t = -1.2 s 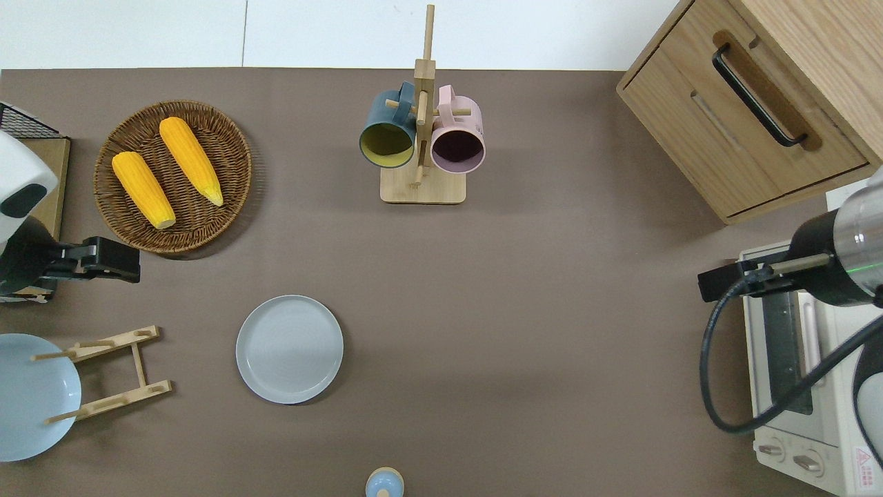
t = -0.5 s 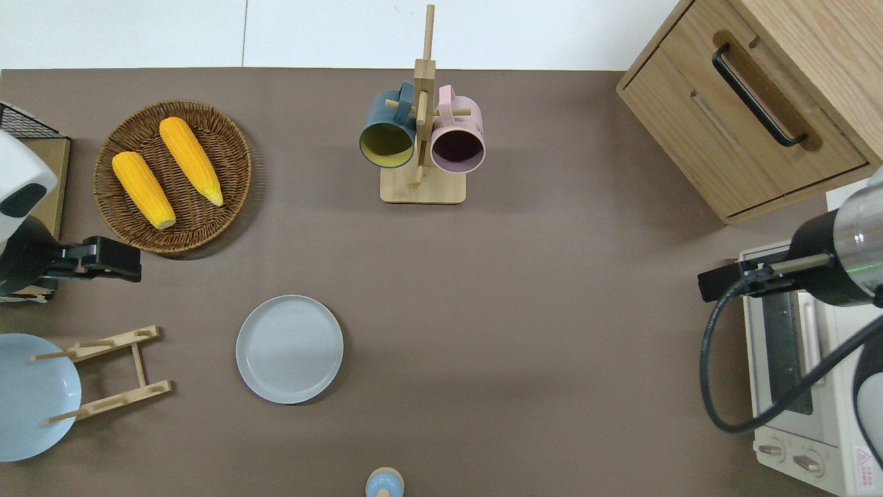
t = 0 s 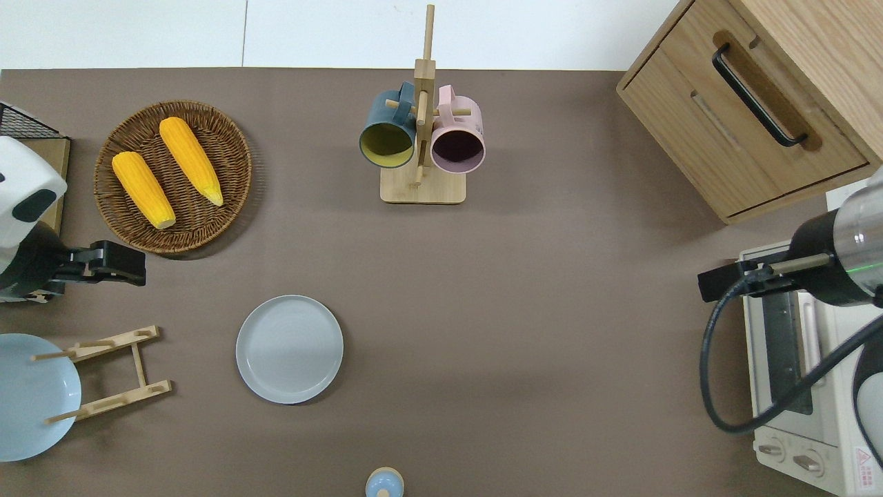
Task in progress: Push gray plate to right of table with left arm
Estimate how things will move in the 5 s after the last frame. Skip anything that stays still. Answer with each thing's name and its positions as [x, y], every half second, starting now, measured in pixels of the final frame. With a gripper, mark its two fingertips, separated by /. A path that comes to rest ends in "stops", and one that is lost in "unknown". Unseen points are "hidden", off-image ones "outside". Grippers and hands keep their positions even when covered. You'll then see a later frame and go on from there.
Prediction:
gray plate: [290, 349] [290, 349] [290, 349] [290, 349] [290, 349] [287, 349] [285, 347] [288, 345] [308, 341] [353, 331] [409, 331]
robot's left gripper: [141, 279]/[66, 287] [177, 298]/[112, 306] [213, 329]/[156, 336] [241, 348]/[189, 354] [254, 351]/[205, 357] [244, 352]/[231, 353] [238, 351]/[237, 352] [239, 351]/[237, 351] [263, 349]/[261, 349] [307, 341]/[305, 342] [371, 349]/[370, 350]

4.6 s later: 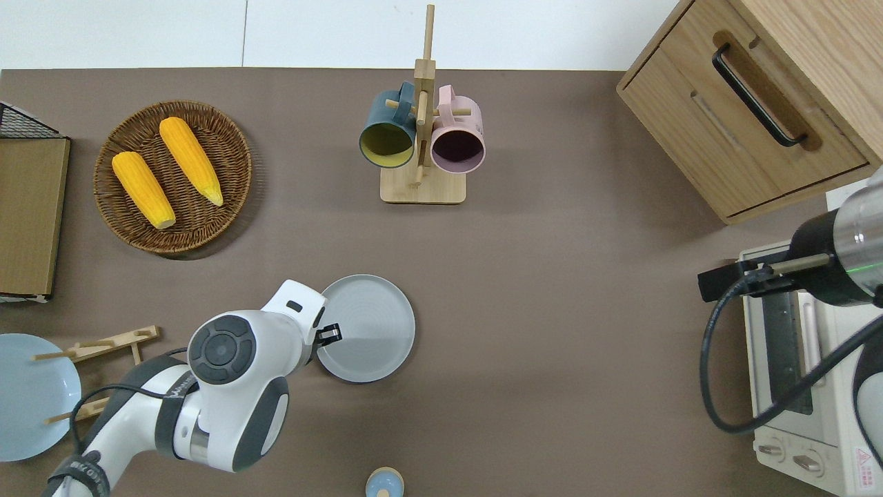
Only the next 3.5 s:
gray plate: [363, 329] [420, 332] [477, 336] [501, 336] stops
robot's left gripper: [318, 342]/[317, 343] [386, 351]/[385, 351] [440, 355]/[438, 356] [462, 357]/[458, 359] [478, 343]/[443, 361] [465, 338]/[416, 355] [379, 290]/[322, 306] [283, 279]/[214, 294]

